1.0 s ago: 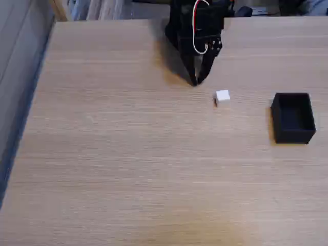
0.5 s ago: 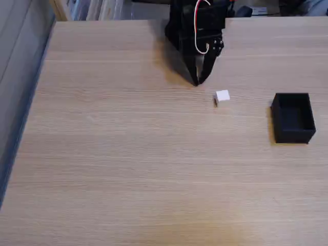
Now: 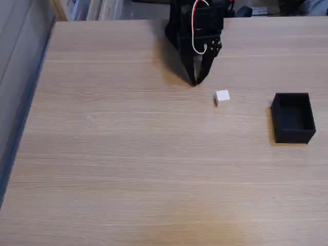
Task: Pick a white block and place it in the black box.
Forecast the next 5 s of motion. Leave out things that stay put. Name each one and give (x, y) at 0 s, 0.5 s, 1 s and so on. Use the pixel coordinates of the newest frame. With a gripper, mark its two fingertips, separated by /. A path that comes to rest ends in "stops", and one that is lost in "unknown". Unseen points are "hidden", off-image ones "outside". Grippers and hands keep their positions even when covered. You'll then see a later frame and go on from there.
white block: (222, 98) (222, 98) (222, 98) (222, 98) (222, 98) (222, 98) (222, 98) (219, 98) (236, 88) (280, 80) (298, 93)
gripper: (196, 83)/(196, 83) (196, 84)/(196, 84) (196, 81)/(204, 80) (201, 78)/(222, 75) (208, 85)/(229, 82) (212, 93)/(234, 90) (214, 99)/(235, 98) (213, 101)/(224, 100) (225, 94)/(233, 92) (284, 80)/(292, 75) (296, 92)/(304, 87)

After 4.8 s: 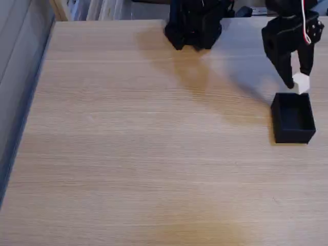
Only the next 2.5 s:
white block: (300, 83) (295, 108) (291, 127) stops
gripper: (294, 88)/(302, 83) (303, 93)/(315, 87) (284, 88)/(294, 84) (206, 76)/(206, 76) (193, 84)/(193, 84) (194, 83)/(194, 83)

